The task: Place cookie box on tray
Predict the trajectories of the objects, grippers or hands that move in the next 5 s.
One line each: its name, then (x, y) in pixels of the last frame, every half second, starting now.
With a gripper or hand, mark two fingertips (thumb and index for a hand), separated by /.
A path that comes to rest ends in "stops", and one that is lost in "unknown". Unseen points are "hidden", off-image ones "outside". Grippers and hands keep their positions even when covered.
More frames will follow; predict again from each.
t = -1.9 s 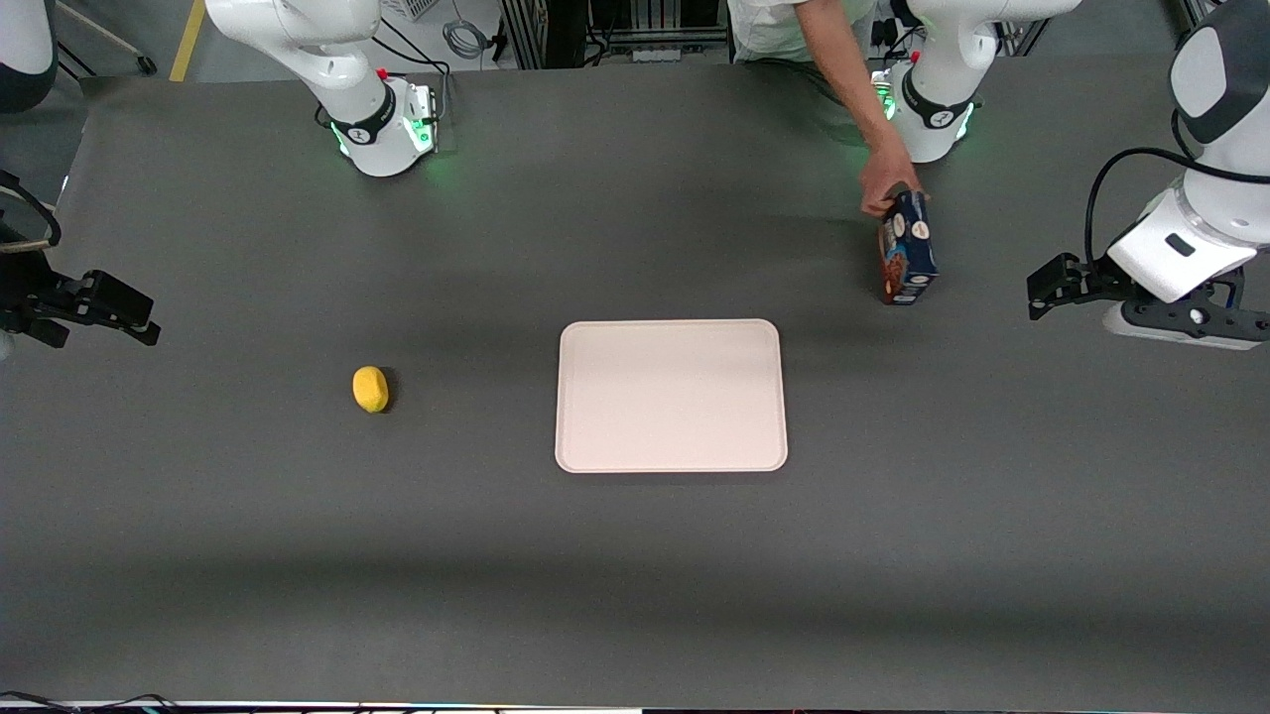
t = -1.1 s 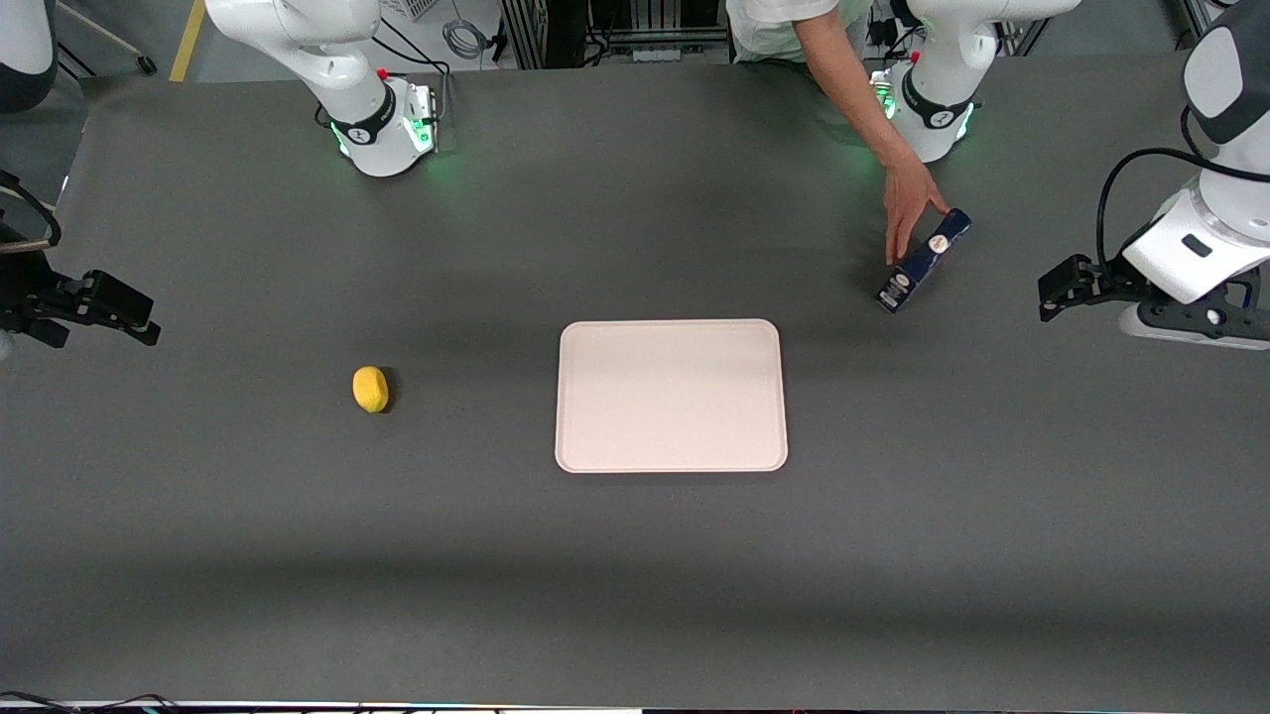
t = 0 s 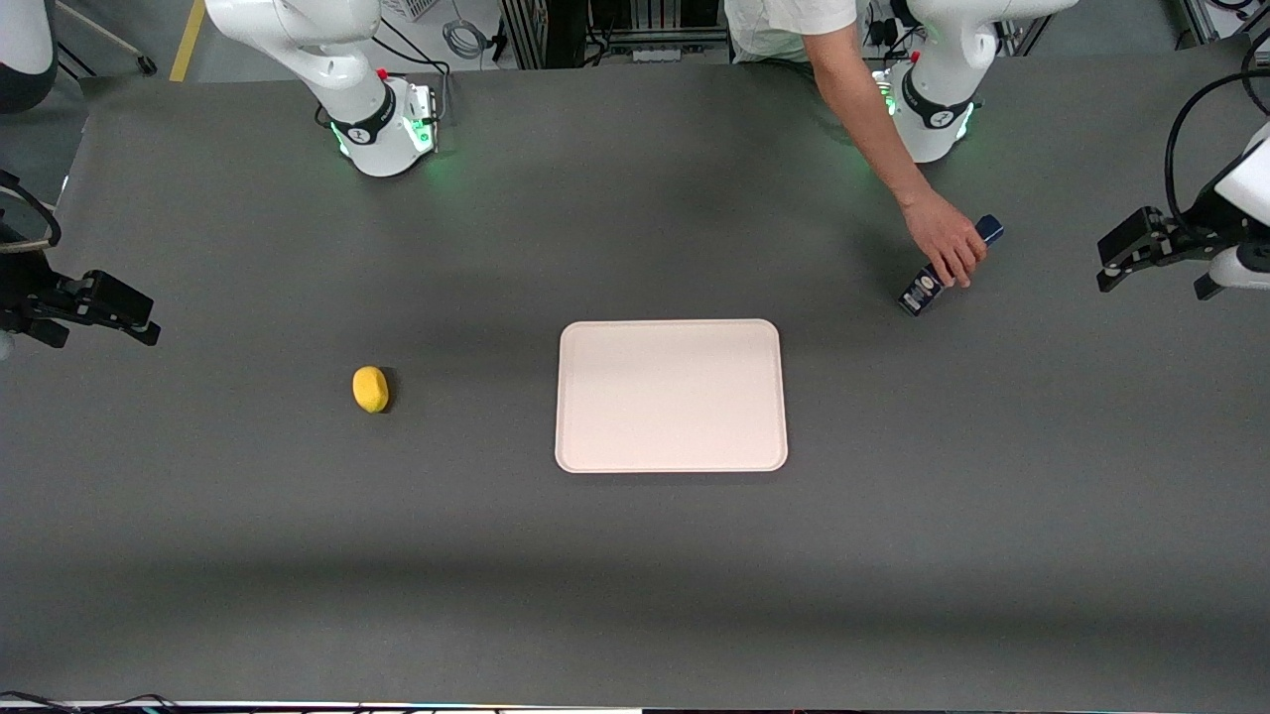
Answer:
right gripper: (1099, 246)/(1101, 288) (1111, 236)/(1113, 278) (1105, 262)/(1107, 301) (1105, 268)/(1109, 309) (1101, 268)/(1105, 309) (1087, 268)/(1091, 307) (1083, 261)/(1087, 301) (1079, 246)/(1083, 281) (1059, 236)/(1064, 267) (1016, 218)/(1025, 245) (980, 206)/(994, 233)
human hand: (980, 242)/(966, 284) (800, 99)/(798, 131) outside outside outside outside outside outside outside outside outside

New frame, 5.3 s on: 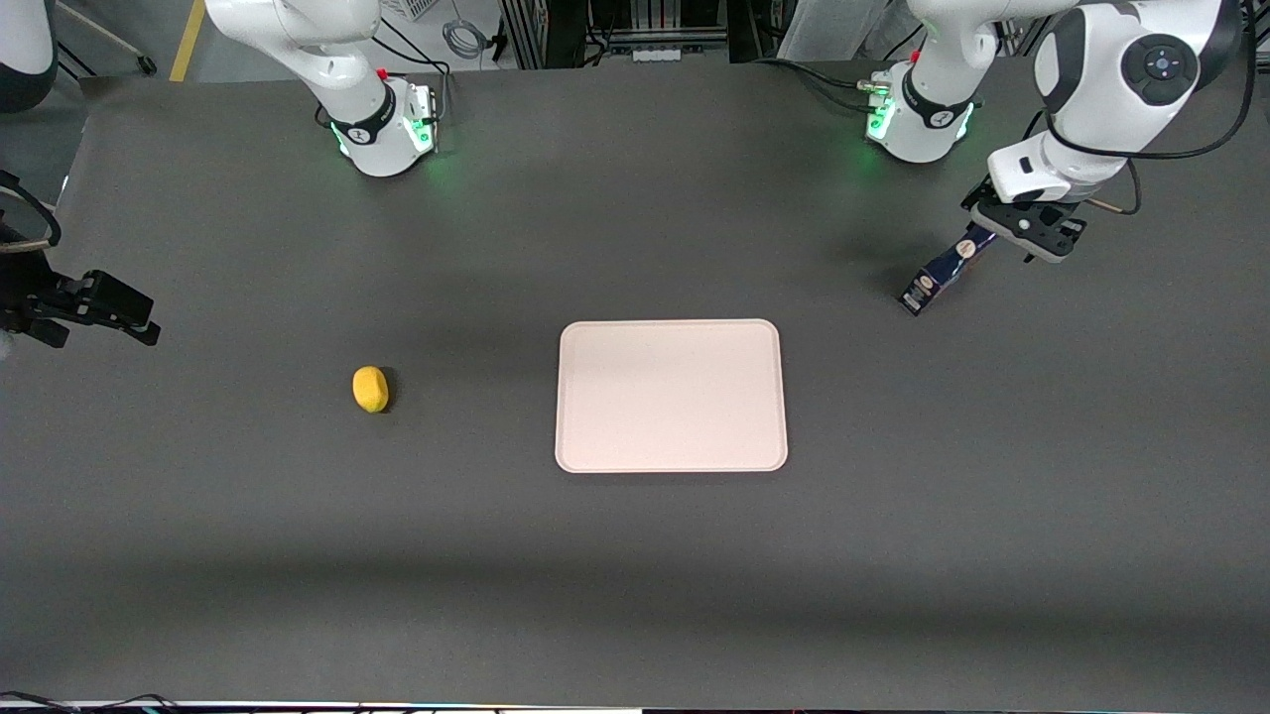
dark blue cookie box: (950, 266) (950, 266) (950, 266) (950, 266) (953, 271) (955, 274) (955, 274) (959, 280) (972, 304) (1036, 300) (1063, 283)
right gripper: (964, 206)/(982, 234) (943, 224)/(966, 252) (937, 238)/(962, 264) (935, 244)/(960, 270) (938, 256)/(961, 281) (943, 259)/(964, 284) (943, 260)/(961, 282) (947, 265)/(967, 280) (960, 285)/(981, 299) (1028, 272)/(1049, 291) (1053, 249)/(1072, 272)

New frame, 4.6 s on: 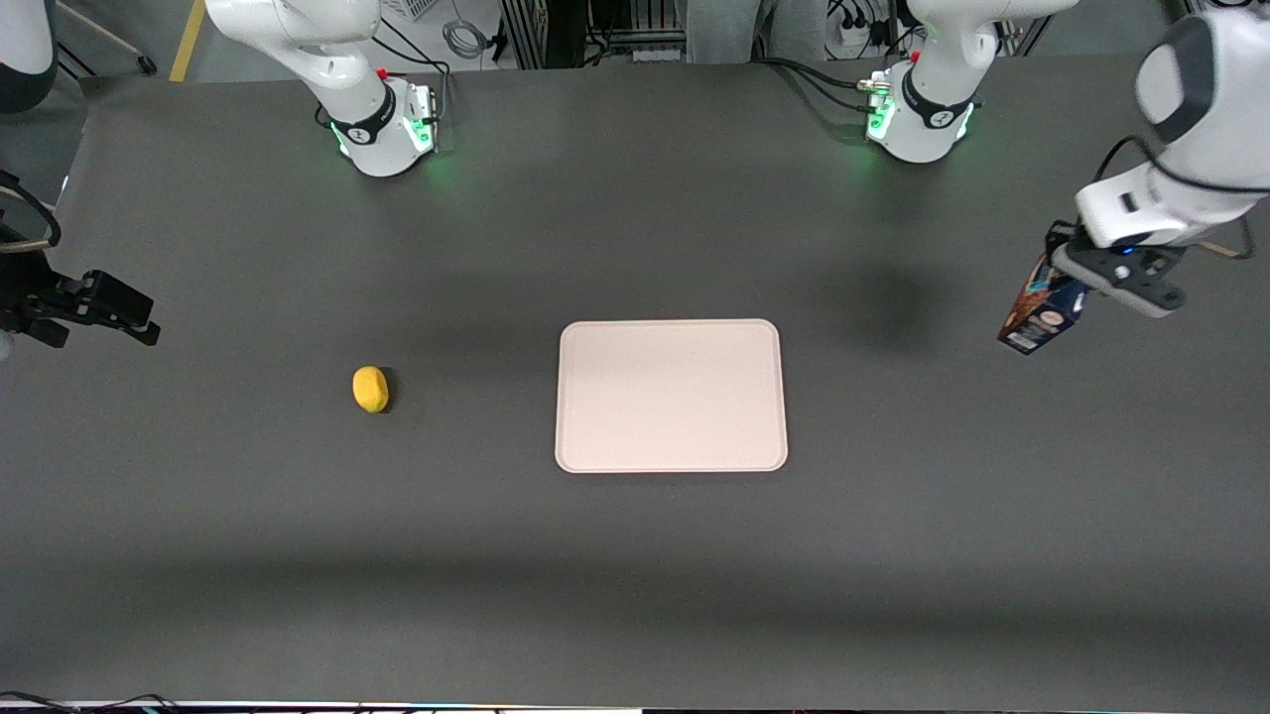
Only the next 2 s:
dark blue cookie box: (1052, 298) (1066, 280) (929, 266) (794, 268) (762, 329)
right gripper: (1044, 268)/(1066, 288) (1056, 244)/(1074, 268) (907, 232)/(929, 250) (772, 238)/(798, 248) (744, 309)/(770, 315)

